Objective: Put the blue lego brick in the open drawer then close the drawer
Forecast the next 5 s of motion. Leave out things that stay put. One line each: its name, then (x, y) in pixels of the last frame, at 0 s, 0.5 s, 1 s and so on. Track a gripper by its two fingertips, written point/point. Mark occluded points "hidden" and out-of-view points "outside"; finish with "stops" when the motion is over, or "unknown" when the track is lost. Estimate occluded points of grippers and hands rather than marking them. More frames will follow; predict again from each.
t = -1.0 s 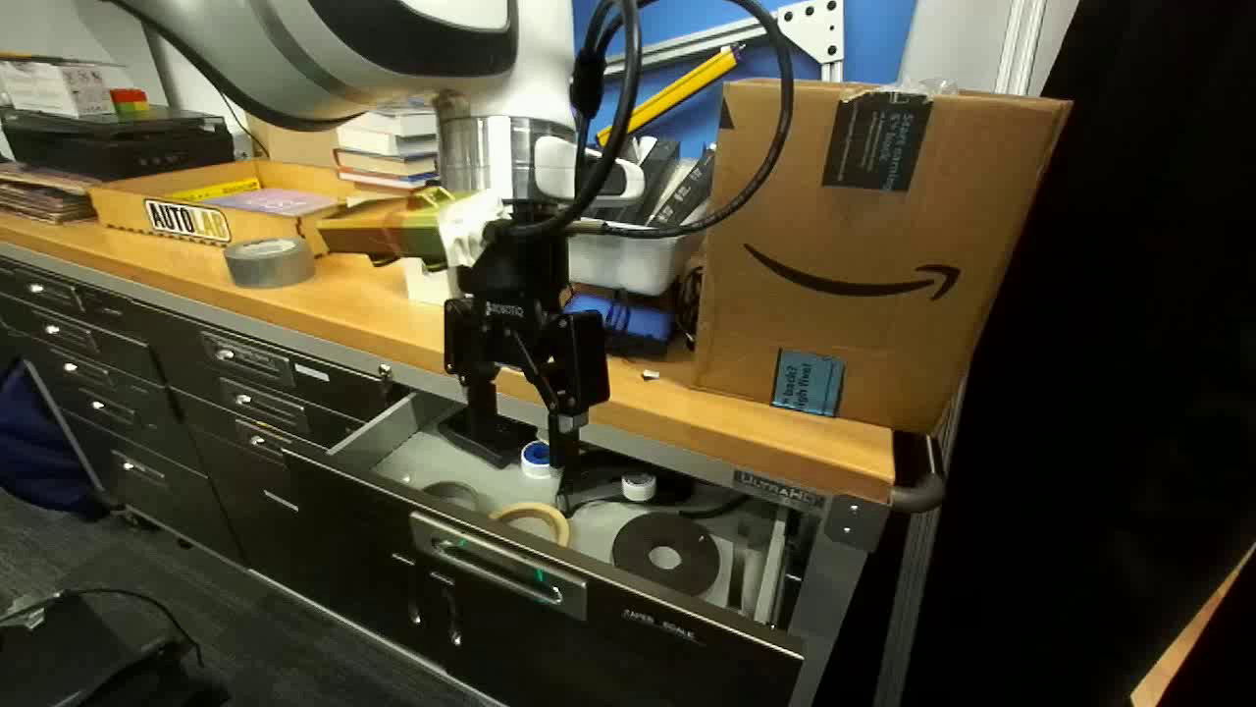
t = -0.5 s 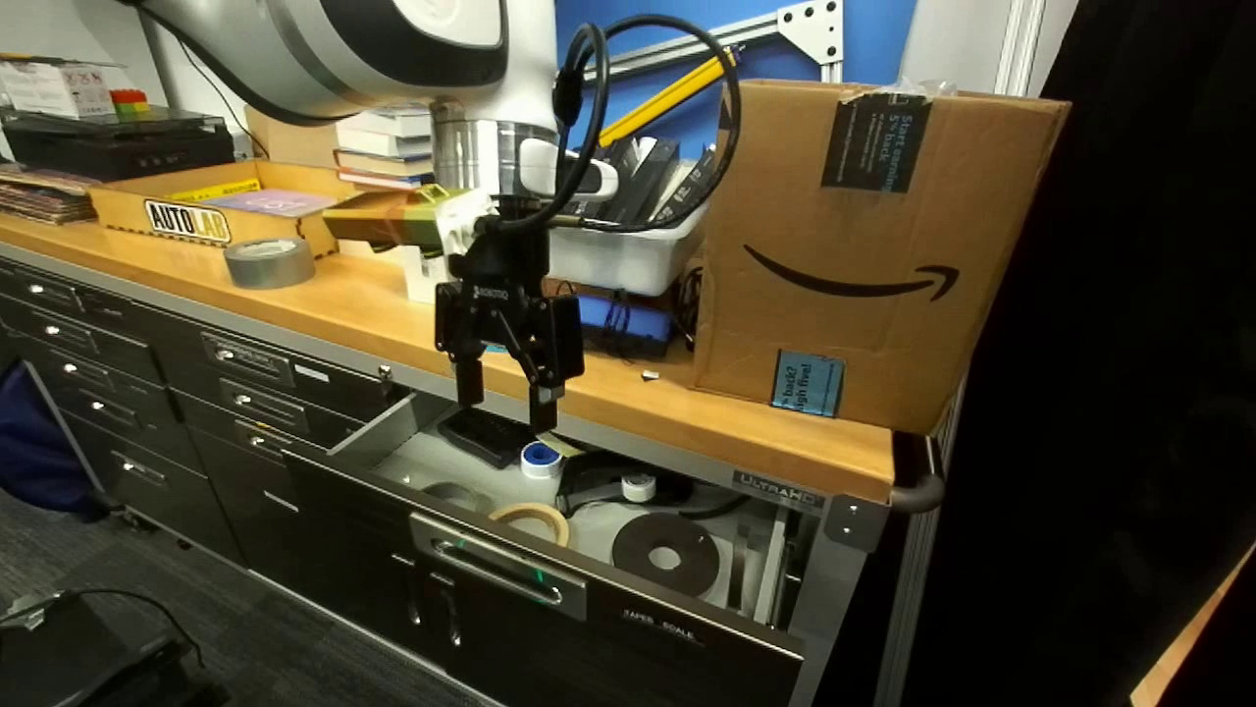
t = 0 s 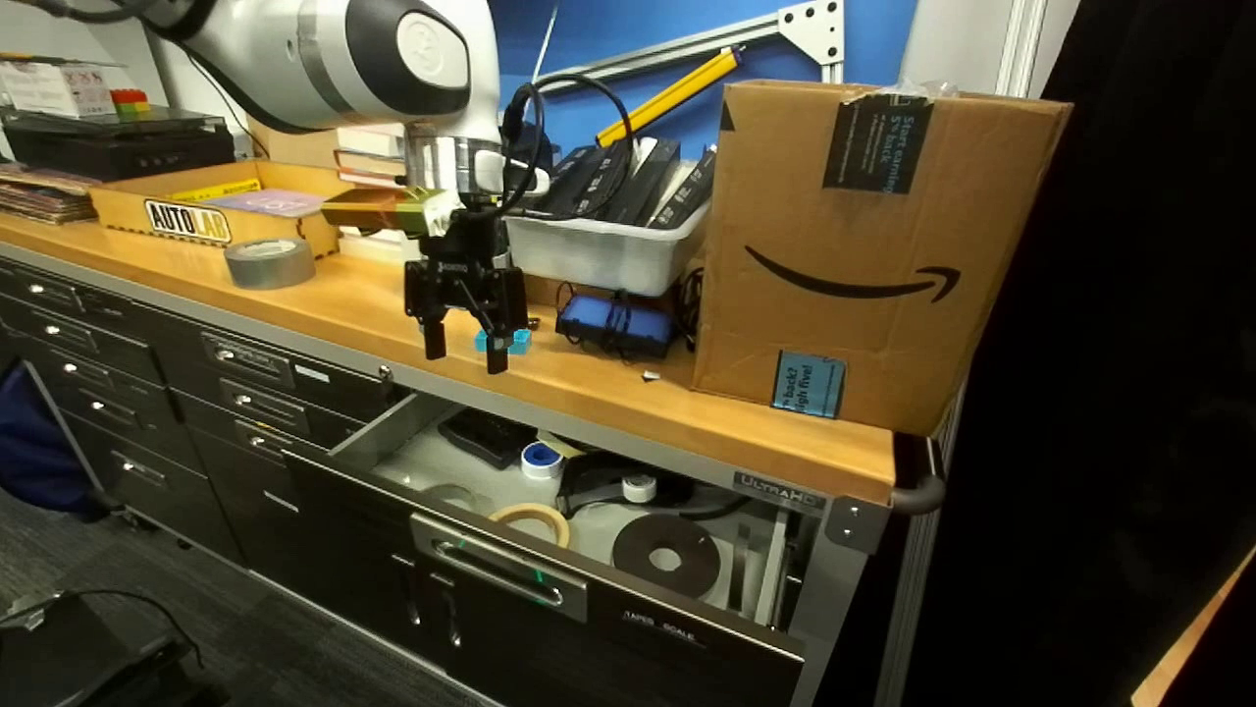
blue lego brick: (502, 340) (502, 340) (502, 340) (505, 346) (512, 418) (514, 501) (531, 523) (536, 519) (552, 498) (569, 477) hidden
black drawer with metal handle: (555, 534) (555, 534) (555, 534) (555, 534) (555, 534) (555, 534) (555, 534) (559, 530) (570, 518) (581, 507) (586, 494)
gripper: (499, 372)/(441, 360) (494, 358)/(450, 339) (501, 357)/(472, 334) (496, 357)/(485, 343) (480, 435)/(471, 426) (478, 521)/(469, 507) (512, 535)/(483, 501) (526, 614)/(457, 577) (505, 653)/(439, 648) (489, 605)/(455, 584) (466, 561)/(460, 523)

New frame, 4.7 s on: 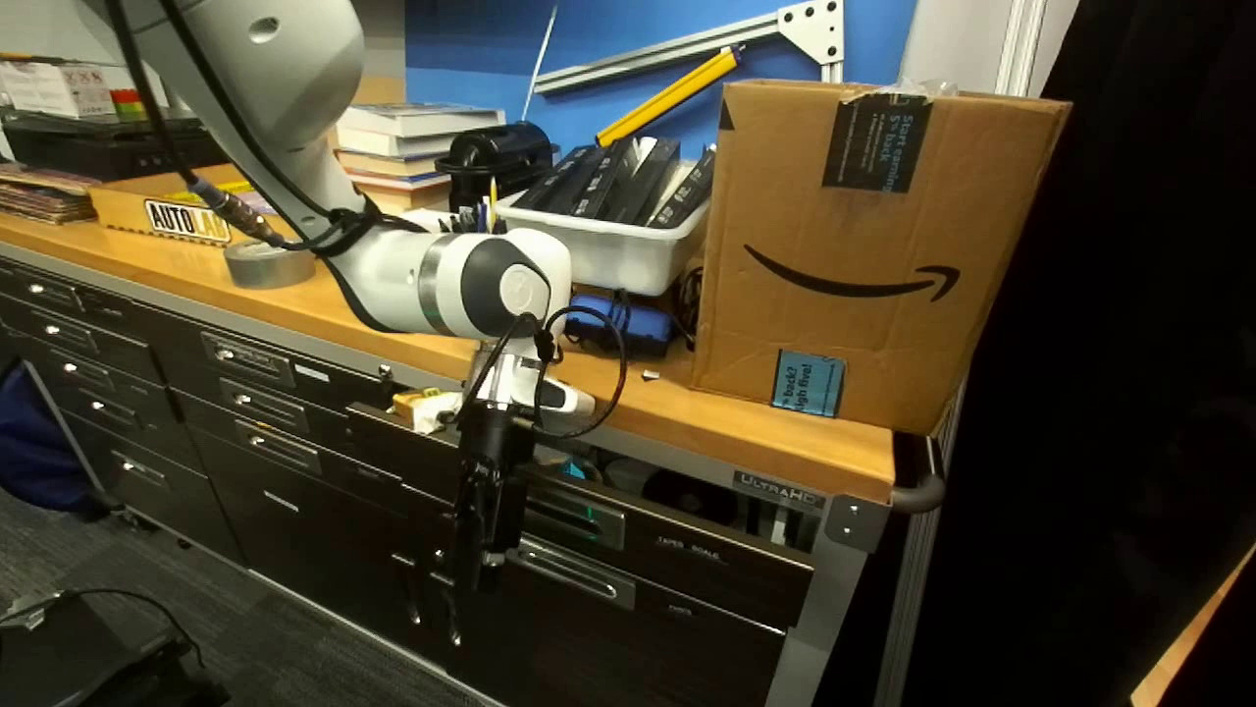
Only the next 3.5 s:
black drawer with metal handle: (585, 503) (587, 490) (589, 481) stops
gripper: (484, 592)/(460, 564) (463, 542)/(450, 503) (419, 496)/(422, 447) (426, 502)/(423, 451) (490, 509)/(476, 461) (495, 506)/(487, 450) (512, 529)/(498, 475) (545, 481)/(497, 442)

